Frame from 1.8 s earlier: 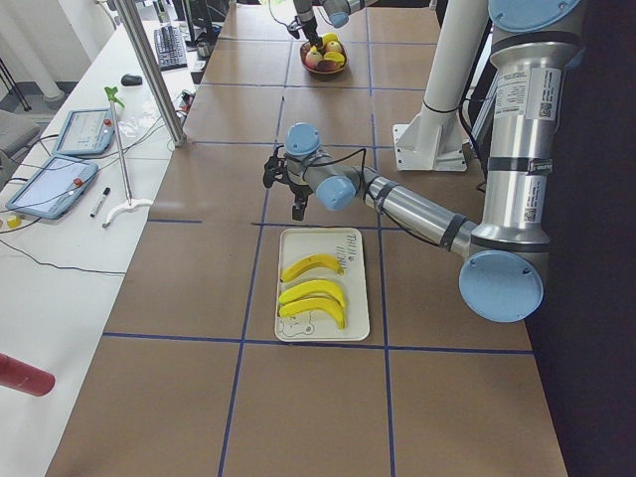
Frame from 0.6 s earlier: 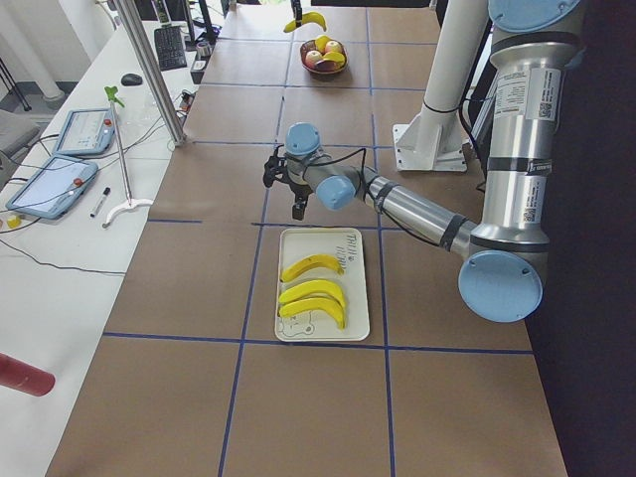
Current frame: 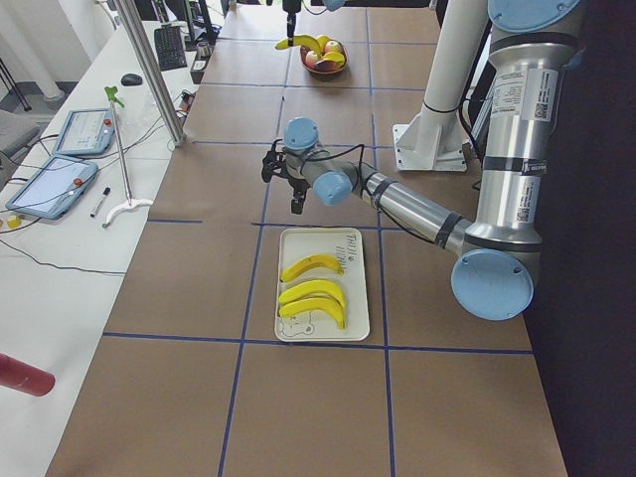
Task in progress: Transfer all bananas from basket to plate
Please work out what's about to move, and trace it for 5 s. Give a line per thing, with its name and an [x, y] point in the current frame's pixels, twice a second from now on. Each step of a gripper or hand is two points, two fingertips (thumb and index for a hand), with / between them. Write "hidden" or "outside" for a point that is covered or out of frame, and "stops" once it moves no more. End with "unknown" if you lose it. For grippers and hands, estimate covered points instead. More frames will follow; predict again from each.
yellow banana: [300, 43] [296, 61] [294, 76] [297, 86] [301, 91] [304, 96] [308, 101] stops
robot's left gripper: [299, 211]/[305, 186] [296, 195]/[300, 170] [297, 170]/[300, 143] [302, 145]/[310, 119] [308, 124]/[318, 99] [316, 119]/[327, 94] [325, 118]/[336, 94] [330, 115]/[341, 92] [332, 111]/[339, 94] stops
robot's right gripper: [291, 47]/[292, 43] [287, 65]/[290, 63] [283, 77]/[287, 76] [288, 87]/[292, 87] [297, 98]/[300, 99] [303, 103]/[306, 104] stops

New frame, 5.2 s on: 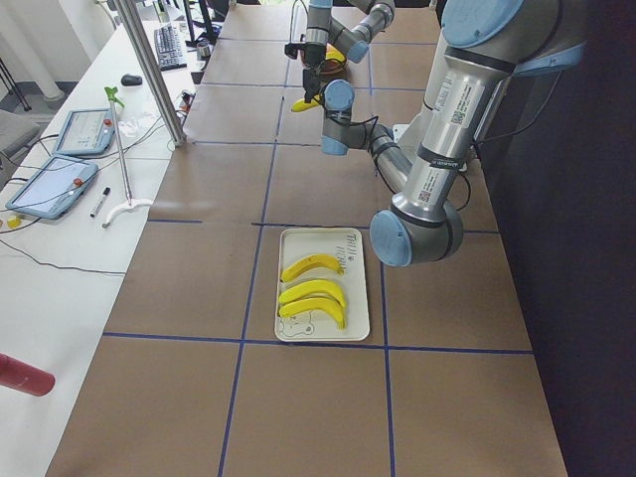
yellow banana: [311, 102] [312, 105] [305, 117] [298, 130] [297, 160] [296, 191] [297, 215] [300, 226] [302, 236] [306, 244] [311, 248]
robot's left gripper: [333, 110]/[339, 96] [333, 110]/[338, 99] [332, 111]/[336, 100] [319, 131]/[322, 120] [308, 158]/[310, 146] [313, 195]/[312, 184] [313, 219]/[313, 209] [315, 232]/[316, 221] [318, 241]/[319, 231] [322, 246]/[323, 236] [323, 248]/[324, 234]
robot's right gripper: [308, 104]/[311, 105] [307, 104]/[310, 105] [304, 99]/[311, 102] [296, 97]/[303, 98] [293, 99]/[298, 95] [290, 93]/[294, 85] [293, 86]/[295, 76] stops

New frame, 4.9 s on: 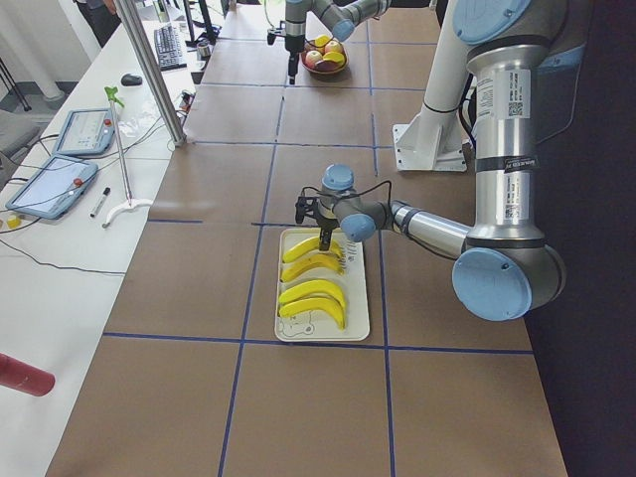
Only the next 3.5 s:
human hand on the left: outside outside [9, 38]/[8, 44] outside outside outside outside [48, 53]/[42, 59]
human hand on the right: outside outside [73, 34]/[78, 40] [63, 30]/[69, 35] [50, 26]/[55, 30] [44, 22]/[49, 25] [64, 20]/[68, 24] [84, 19]/[88, 23]
robot's left gripper: [323, 248]/[324, 236] [328, 248]/[330, 225] [312, 268]/[320, 243] [303, 310]/[316, 281] [311, 343]/[322, 309] [314, 348]/[323, 313] [314, 347]/[323, 312] [319, 350]/[327, 315]
robot's right gripper: [293, 85]/[295, 75] [291, 82]/[294, 72] [287, 60]/[288, 51] [295, 36]/[292, 27] [309, 13]/[303, 5] [321, 2]/outside stops

